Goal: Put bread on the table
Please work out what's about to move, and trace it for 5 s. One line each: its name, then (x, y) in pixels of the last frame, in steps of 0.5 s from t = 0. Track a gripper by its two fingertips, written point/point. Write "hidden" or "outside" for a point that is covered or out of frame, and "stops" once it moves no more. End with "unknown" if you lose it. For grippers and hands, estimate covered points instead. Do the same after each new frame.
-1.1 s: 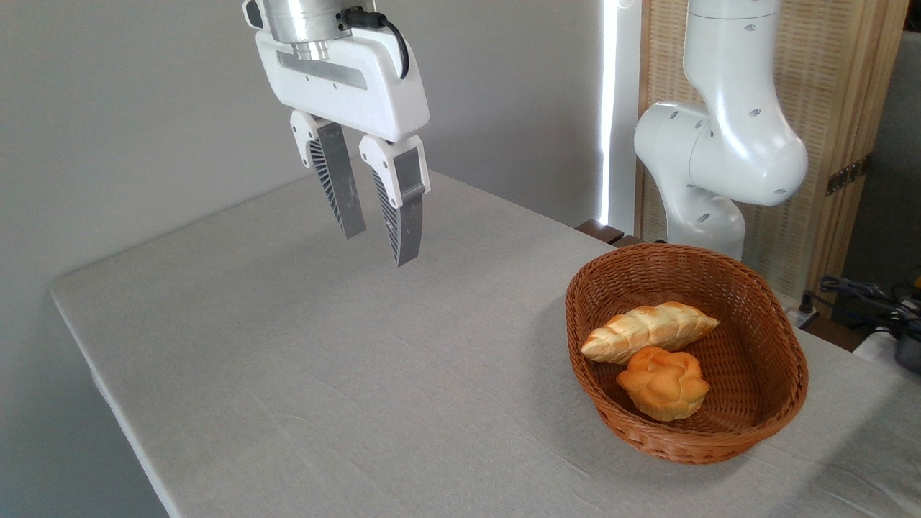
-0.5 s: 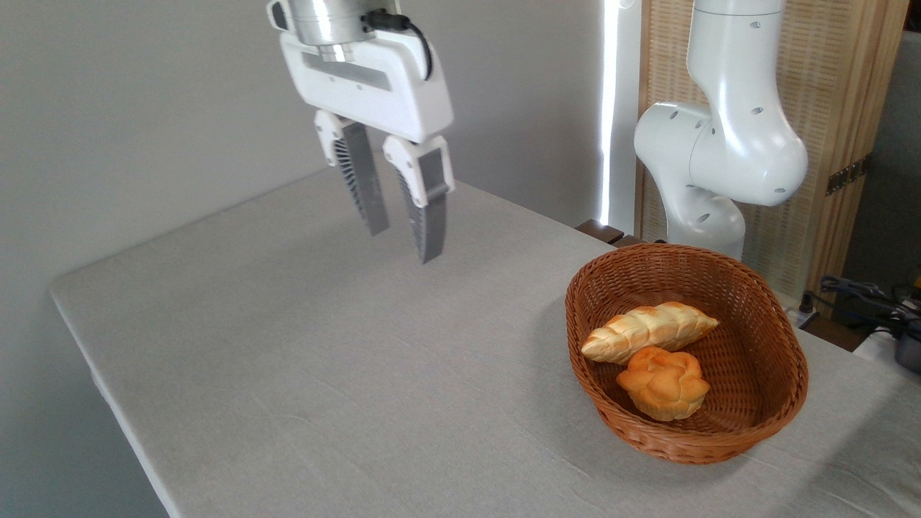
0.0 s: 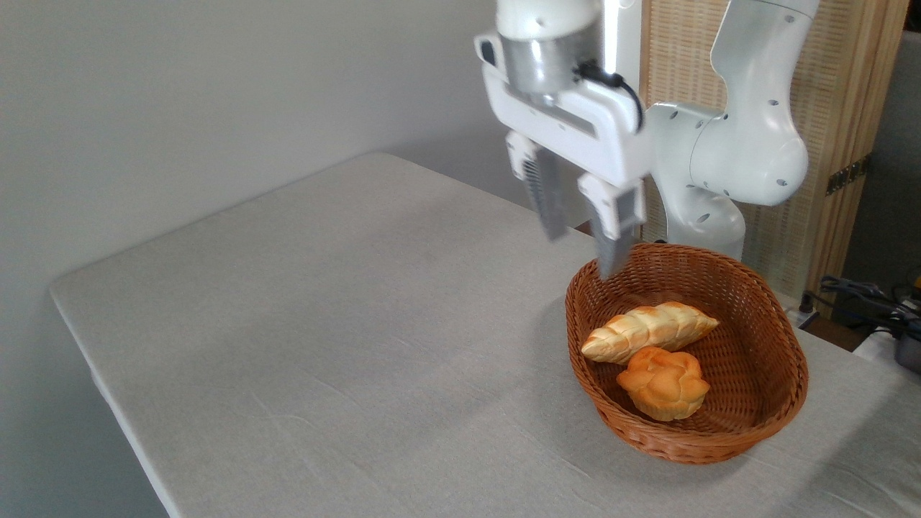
long braided bread loaf: (649, 331) (649, 331) (649, 331) (649, 331) (648, 330) (650, 330) (653, 330) (656, 331) (612, 300) (513, 294) (377, 306)
robot gripper: (557, 237)/(610, 276) (596, 299)/(648, 332) (606, 315)/(659, 351) (608, 319)/(650, 347) (612, 321)/(640, 339) (617, 321)/(636, 335) (622, 320)/(637, 334) (626, 318)/(639, 334) (584, 276)/(594, 294) (491, 271)/(497, 290) (365, 291)/(366, 310)

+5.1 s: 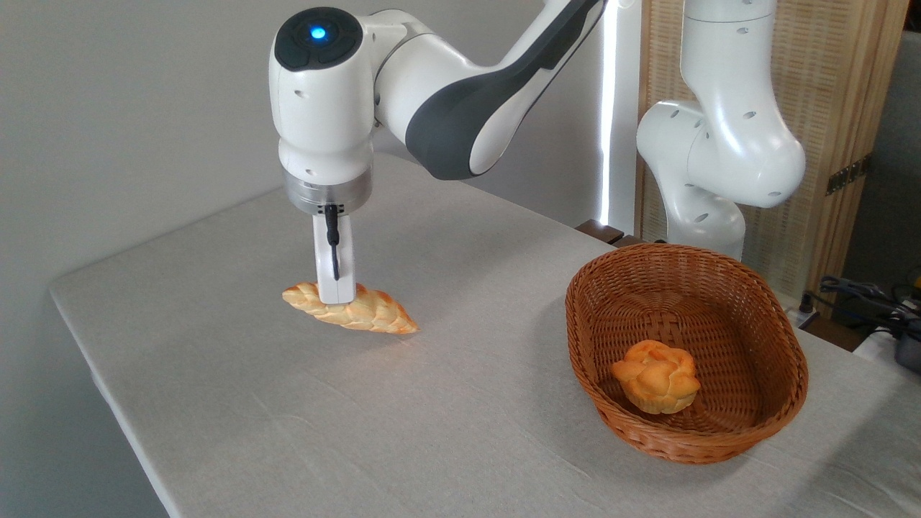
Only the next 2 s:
long braided bread loaf: (350, 308) (309, 344) stops
robot gripper: (340, 295)/(340, 314) (337, 281)/(337, 321) (330, 270)/(330, 325) (340, 254)/(359, 302) (350, 238)/(388, 278)

